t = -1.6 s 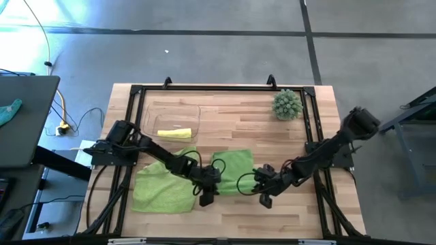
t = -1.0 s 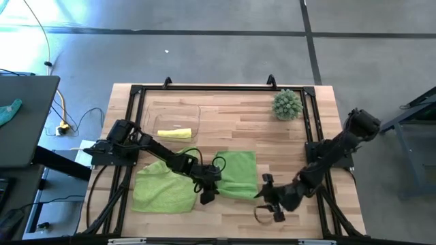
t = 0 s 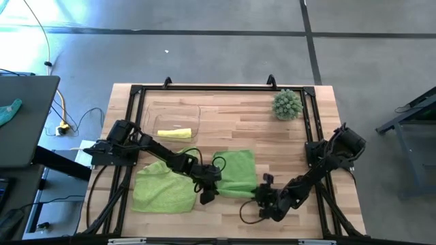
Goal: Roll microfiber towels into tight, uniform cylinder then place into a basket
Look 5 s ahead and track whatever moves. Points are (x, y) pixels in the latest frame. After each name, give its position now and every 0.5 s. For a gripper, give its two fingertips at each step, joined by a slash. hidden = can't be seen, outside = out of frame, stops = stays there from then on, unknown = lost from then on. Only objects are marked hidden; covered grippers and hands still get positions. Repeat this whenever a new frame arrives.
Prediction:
robot's left gripper: (216, 196)/(216, 197) (217, 196)/(217, 196) (215, 199)/(215, 200) (218, 195)/(218, 196) (219, 192)/(219, 194) (221, 194)/(217, 201) (222, 189)/(219, 196) (219, 187)/(218, 191) (215, 194)/(213, 199) (215, 188)/(212, 197) (220, 190)/(217, 198)

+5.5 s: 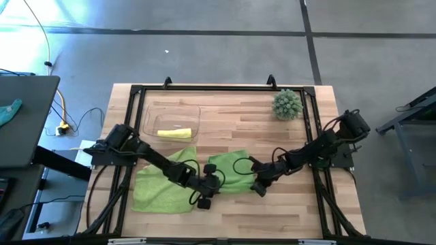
green microfiber towel: (230, 173) (230, 178) stops
robot's left gripper: (218, 190)/(217, 194) (217, 196)/(217, 197) (217, 196)/(217, 196) (218, 196)/(217, 197) (218, 196)/(217, 197) (218, 196)/(218, 197) (217, 197)/(217, 197) (217, 199)/(217, 200) (216, 193)/(215, 196) (219, 196)/(217, 203) (220, 192)/(218, 199)
robot's right gripper: (251, 188)/(251, 188) (253, 193)/(251, 187) (253, 203)/(251, 197) (251, 194)/(250, 189) (253, 201)/(250, 192) (252, 195)/(251, 189) (249, 195)/(249, 195) (249, 196)/(249, 196) (251, 191)/(251, 191) stops

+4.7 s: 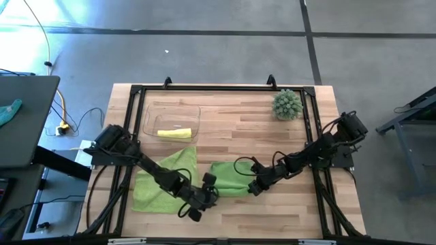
robot's left gripper: (219, 198)/(217, 204) (219, 192)/(217, 198) (221, 189)/(219, 194) (215, 190)/(214, 196) stops
robot's right gripper: (250, 190)/(250, 190) (250, 190)/(250, 190) (250, 190)/(250, 190) (249, 190)/(250, 189) (255, 198)/(254, 193) (251, 199)/(250, 192) (248, 200)/(246, 191) (249, 198)/(247, 191) (249, 191)/(248, 183) (249, 188)/(248, 181) (249, 185)/(249, 181)

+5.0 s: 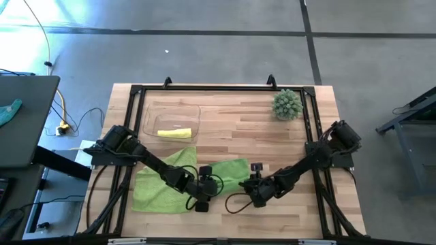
green microfiber towel: (229, 177) (227, 180) (227, 178) (227, 178) (226, 178) (225, 181) (225, 183) (225, 183) (224, 183) (222, 184) (223, 189)
robot's left gripper: (215, 190)/(215, 196) (214, 193)/(213, 200) (215, 191)/(215, 198) (216, 181)/(215, 190) (212, 192)/(212, 193) (210, 195)/(210, 196) (210, 195)/(210, 195) (210, 195)/(210, 195) (210, 195)/(210, 195) (204, 192)/(204, 197) (212, 188)/(210, 196)
robot's right gripper: (249, 185)/(249, 181) (246, 191)/(246, 190) (244, 187)/(244, 187) (243, 187)/(243, 187) (243, 187)/(243, 186) (251, 184)/(251, 179) (242, 194)/(240, 188) (240, 192)/(239, 185) (243, 192)/(241, 183) (243, 191)/(243, 186) (244, 193)/(244, 191)

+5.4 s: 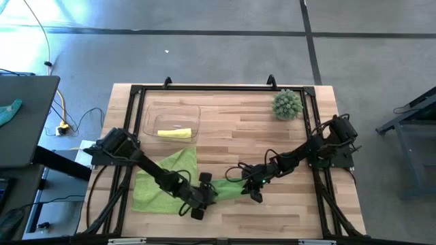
robot's left gripper: (218, 196)/(216, 203) (211, 193)/(211, 199) (212, 200)/(212, 200) (214, 200)/(214, 200) (214, 200)/(214, 200) (215, 199)/(215, 200) (212, 188)/(211, 194) (209, 197)/(206, 204) (213, 187)/(212, 194) (212, 192)/(212, 193) (213, 188)/(213, 190)
robot's right gripper: (243, 192)/(243, 191) (242, 192)/(242, 191) (249, 192)/(247, 186) (245, 202)/(242, 196) (243, 196)/(241, 190) (243, 196)/(242, 189) (245, 200)/(245, 200) (244, 201)/(245, 200) (244, 201)/(244, 200) (246, 199)/(246, 196) (246, 202)/(245, 196)

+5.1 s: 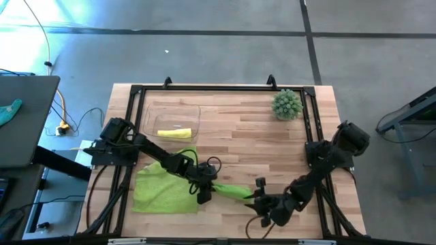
green microfiber towel: (231, 191) (230, 190) (229, 190) (229, 190) (231, 191) (232, 190) (233, 188) (230, 176) (212, 148) (188, 113) (183, 111)
robot's left gripper: (213, 188)/(214, 190) (214, 188)/(215, 190) (216, 186)/(215, 190) (218, 183)/(215, 191) (228, 190)/(226, 198) (233, 191)/(230, 198) (229, 188)/(229, 190) (227, 183)/(227, 184) (213, 137)/(213, 137) (182, 104)/(182, 105) (183, 113)/(184, 114)
robot's right gripper: (244, 203)/(243, 198) (244, 199)/(244, 190) (245, 201)/(246, 194) (244, 202)/(247, 196) (243, 201)/(245, 195) (242, 202)/(244, 196) (250, 199)/(251, 192) (263, 188)/(264, 181) (267, 170)/(269, 162) (270, 162)/(273, 156) (265, 164)/(266, 158)

